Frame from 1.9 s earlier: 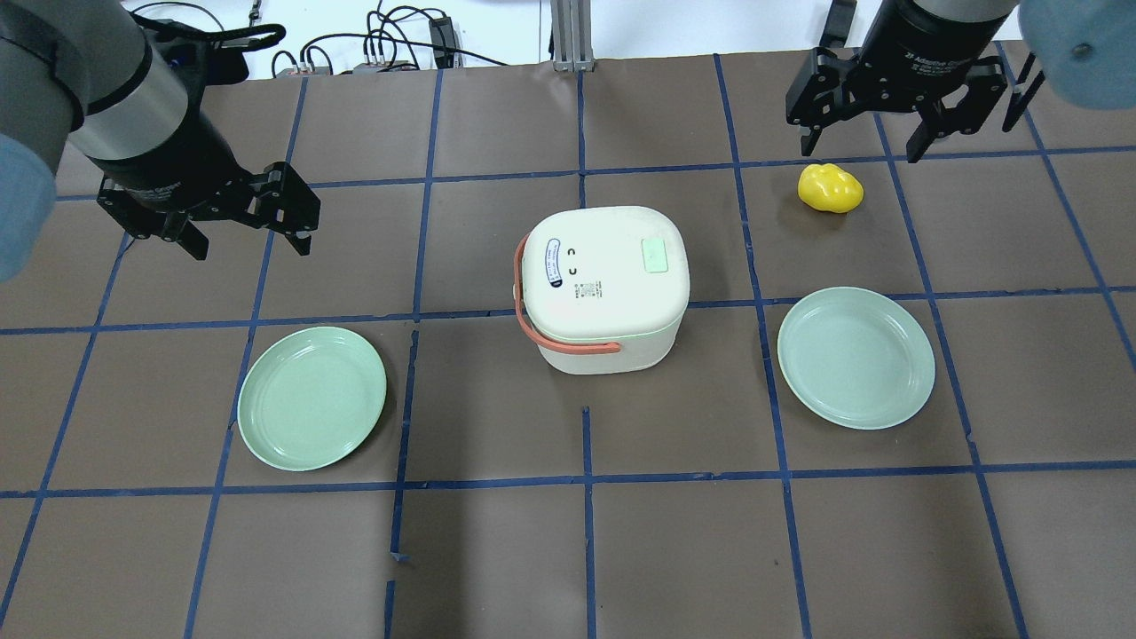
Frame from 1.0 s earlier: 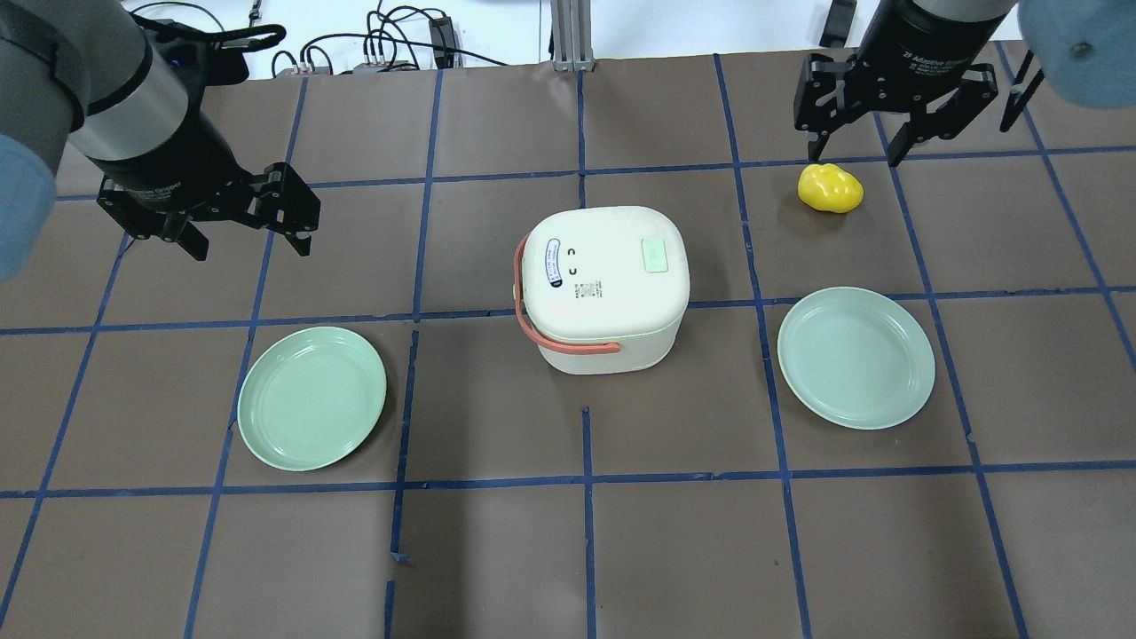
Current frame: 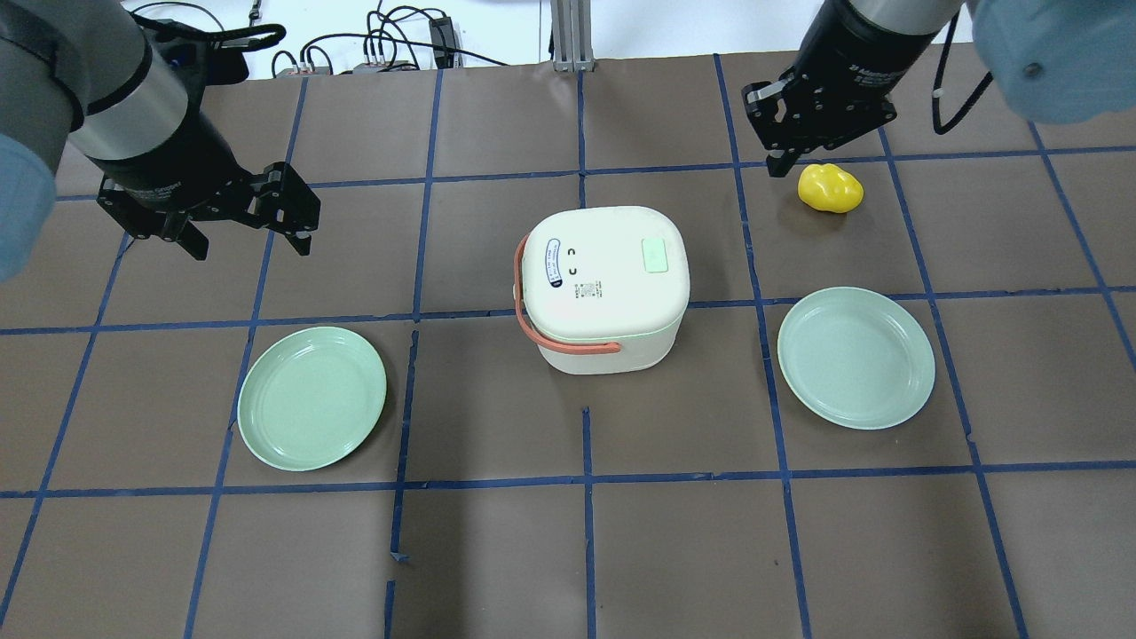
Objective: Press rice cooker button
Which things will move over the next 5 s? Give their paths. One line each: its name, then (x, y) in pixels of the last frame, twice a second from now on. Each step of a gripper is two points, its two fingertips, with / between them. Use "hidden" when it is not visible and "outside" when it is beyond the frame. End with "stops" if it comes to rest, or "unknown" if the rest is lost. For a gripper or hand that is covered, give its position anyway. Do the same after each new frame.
robot's right gripper: (780, 167)/(780, 167) (710, 182)/(710, 182) (689, 187)/(689, 187) (666, 197)/(666, 197) (654, 212)/(654, 212) (655, 225)/(655, 225) (655, 240)/(655, 240) (655, 246)/(655, 246) stops

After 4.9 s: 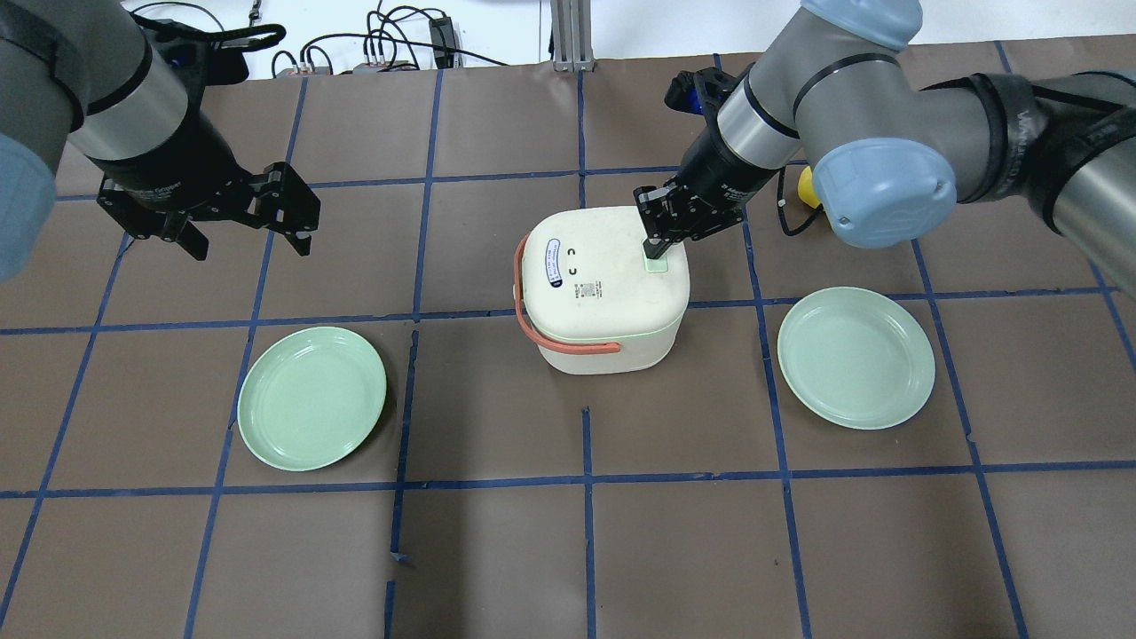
white rice cooker lid: (605, 273) (605, 273) (607, 273) (608, 271) (596, 264) (564, 250) (531, 236) stops
robot's right gripper: (653, 250)/(653, 250) (654, 252)/(654, 252) (654, 256)/(654, 256) (654, 247)/(655, 247) (648, 230)/(666, 230) (665, 184)/(741, 181) (707, 148)/(795, 138) (735, 122)/(828, 109) (778, 132)/(871, 109) (770, 165)/(860, 148) (768, 183)/(855, 172)

